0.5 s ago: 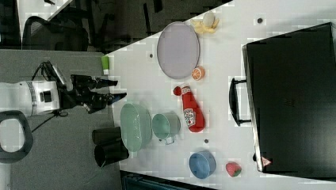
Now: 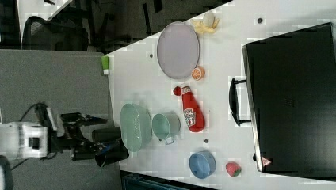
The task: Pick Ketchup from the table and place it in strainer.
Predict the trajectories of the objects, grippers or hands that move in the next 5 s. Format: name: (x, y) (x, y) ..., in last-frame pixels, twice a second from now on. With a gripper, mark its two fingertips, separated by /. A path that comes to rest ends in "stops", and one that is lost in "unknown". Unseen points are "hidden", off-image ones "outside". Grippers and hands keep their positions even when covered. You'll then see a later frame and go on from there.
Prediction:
red ketchup bottle: (192, 111) (192, 111) (192, 111) (192, 111) (192, 111) (192, 111) (192, 110) (179, 114) (161, 119) (143, 124) (128, 128)
robot gripper: (118, 144)/(108, 121) (139, 129)/(129, 115) (160, 115)/(150, 109) (176, 108)/(167, 107) (188, 109)/(179, 108) (199, 110)/(190, 109) (201, 110)/(194, 110) (187, 115)/(181, 114) (169, 121)/(163, 120) (151, 126)/(145, 125) (135, 131)/(131, 130)

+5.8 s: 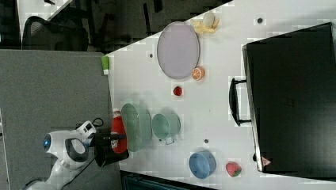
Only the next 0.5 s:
red ketchup bottle: (119, 133) (131, 130)

